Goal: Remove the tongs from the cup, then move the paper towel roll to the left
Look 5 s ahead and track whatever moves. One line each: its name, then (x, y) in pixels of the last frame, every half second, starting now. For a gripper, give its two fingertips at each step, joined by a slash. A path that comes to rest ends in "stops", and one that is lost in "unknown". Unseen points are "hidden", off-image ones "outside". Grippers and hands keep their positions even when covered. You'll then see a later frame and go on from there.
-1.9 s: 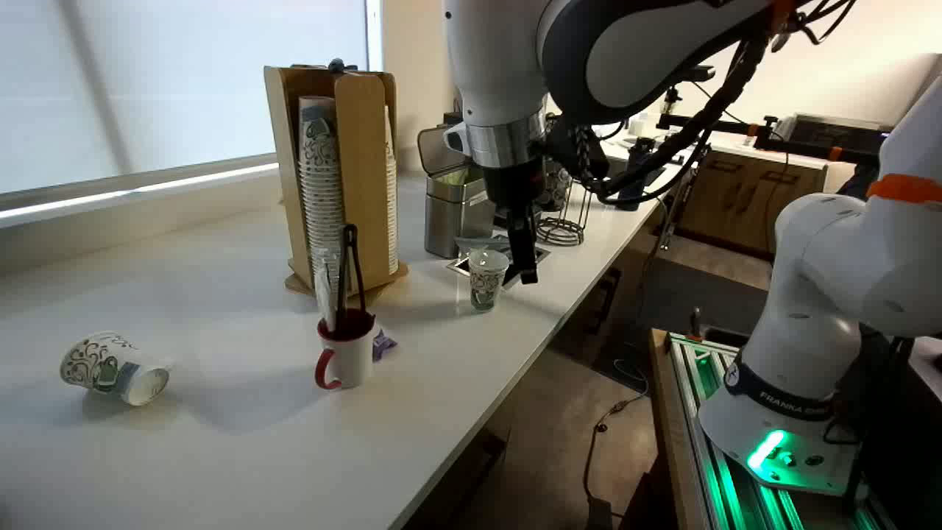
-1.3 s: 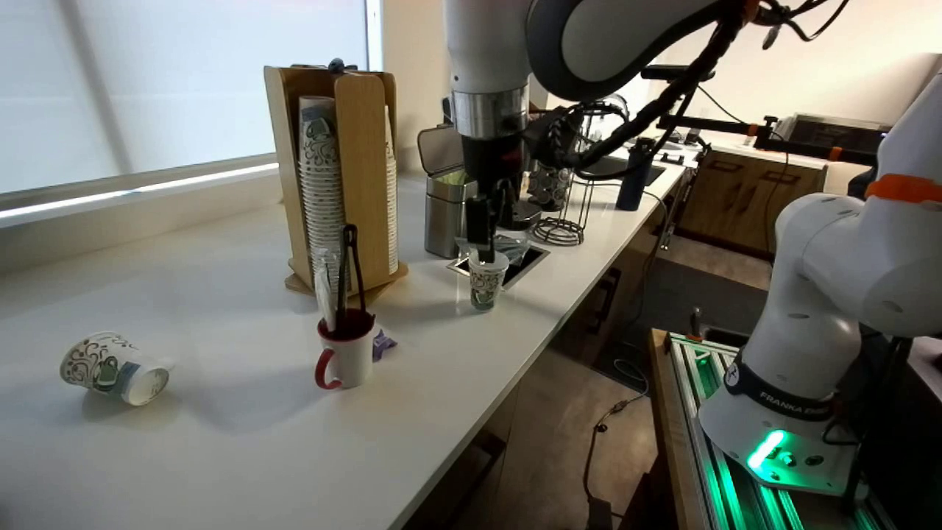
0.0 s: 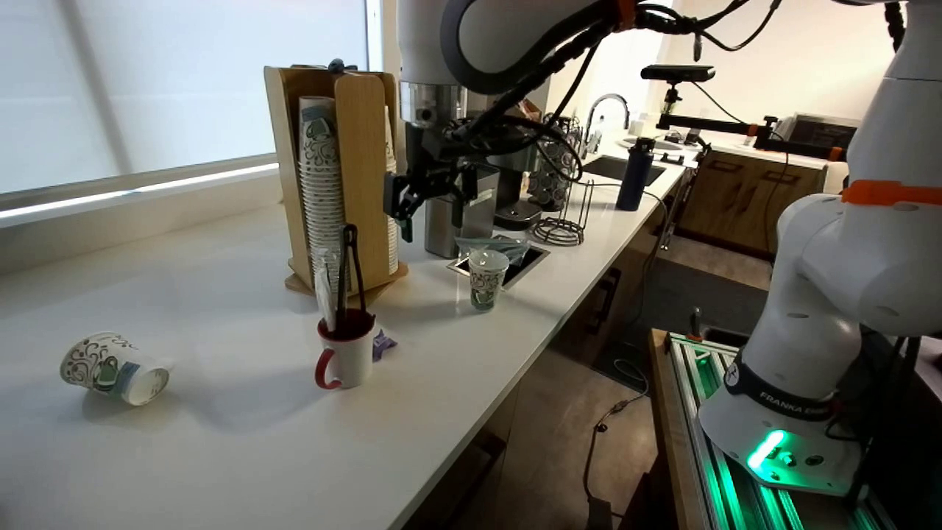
black tongs: (352, 294) (352, 294) (352, 294) (352, 294) (352, 294) (352, 294) (351, 294) (348, 292) (344, 262) (357, 243) (414, 244)
gripper: (455, 226)/(410, 239) (418, 221)/(370, 229) (393, 211)/(343, 216) (391, 214)/(341, 218) (379, 226)/(328, 229) (368, 245)/(323, 249) (358, 256)/(327, 261) (351, 256)/(335, 258) (347, 218)/(331, 220) (356, 202)/(340, 205) (403, 196)/(391, 203)

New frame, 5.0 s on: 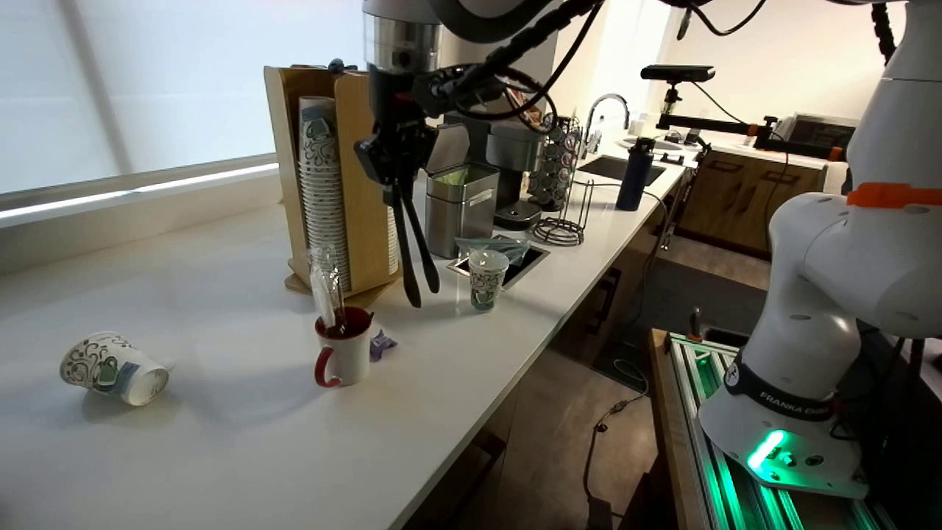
black tongs: (414, 244) (429, 284) (423, 295) (343, 343) (290, 382) (246, 417) (202, 452) stops
gripper: (403, 196)/(391, 203) (412, 241)/(404, 252) (402, 249)/(396, 261) (317, 290)/(313, 304) (256, 353)/(255, 368) (223, 339)/(218, 378) (219, 283)/(204, 329) (306, 238)/(279, 281) (387, 243)/(348, 283) (417, 242)/(374, 279) (416, 242)/(374, 279)

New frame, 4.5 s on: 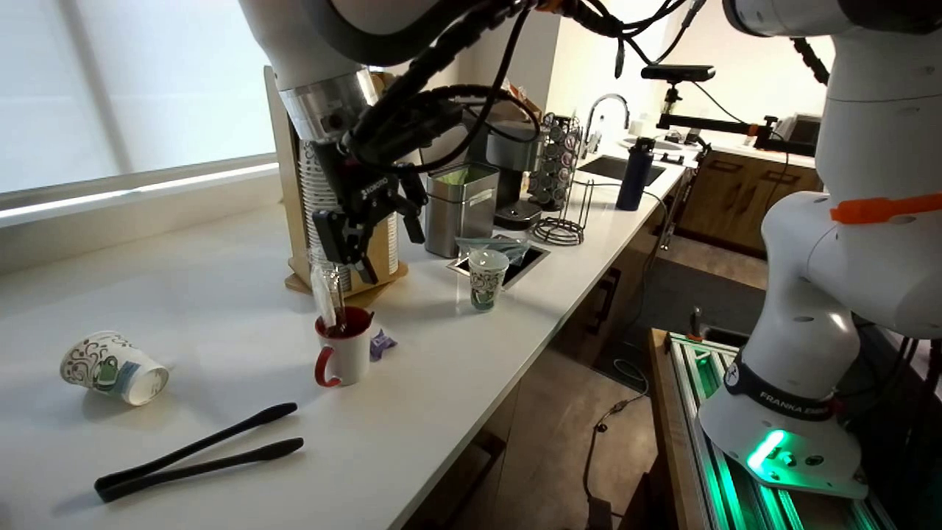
gripper: (417, 242)/(374, 279) (416, 242)/(374, 280) (453, 228)/(417, 255) (518, 214)/(488, 226) (567, 199)/(544, 203) (560, 195)/(536, 199) (577, 163)/(548, 161) (581, 154)/(551, 149) (583, 143)/(551, 136) (595, 145)/(566, 136) (596, 149)/(570, 139)

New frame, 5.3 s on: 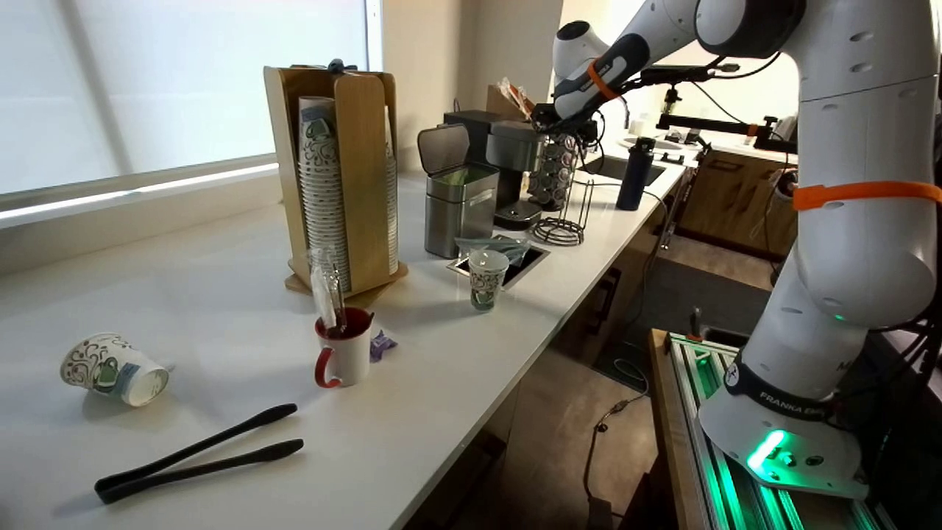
wire paper towel holder: (564, 202) (564, 200) (564, 199) (563, 197) (554, 186) (545, 176) (526, 162) (508, 149) (491, 137) (490, 136) (455, 109)
gripper: (585, 145)/(560, 135) (596, 143)/(580, 137) (591, 136)/(589, 135) (591, 133)/(589, 132) (587, 121)/(584, 121) (564, 105)/(562, 104) (543, 72)/(540, 72) (507, 32)/(504, 31) (503, 37)/(500, 36) (499, 38)/(496, 38) outside

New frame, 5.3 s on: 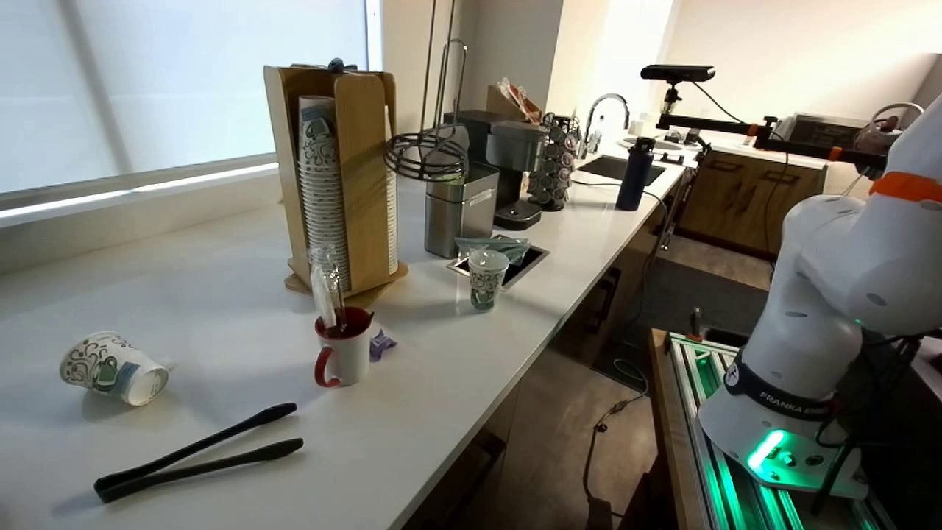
wire paper towel holder: (434, 94) (378, 79) (289, 78) (221, 93) (215, 126) (207, 178) (206, 213) (208, 235) (214, 248) (229, 250) (241, 255)
gripper: outside outside outside outside outside (134, 42)/(132, 43) (135, 97)/(132, 99) (138, 131)/(135, 133) (160, 149)/(157, 151) (171, 161)/(168, 164) (188, 159)/(177, 168)

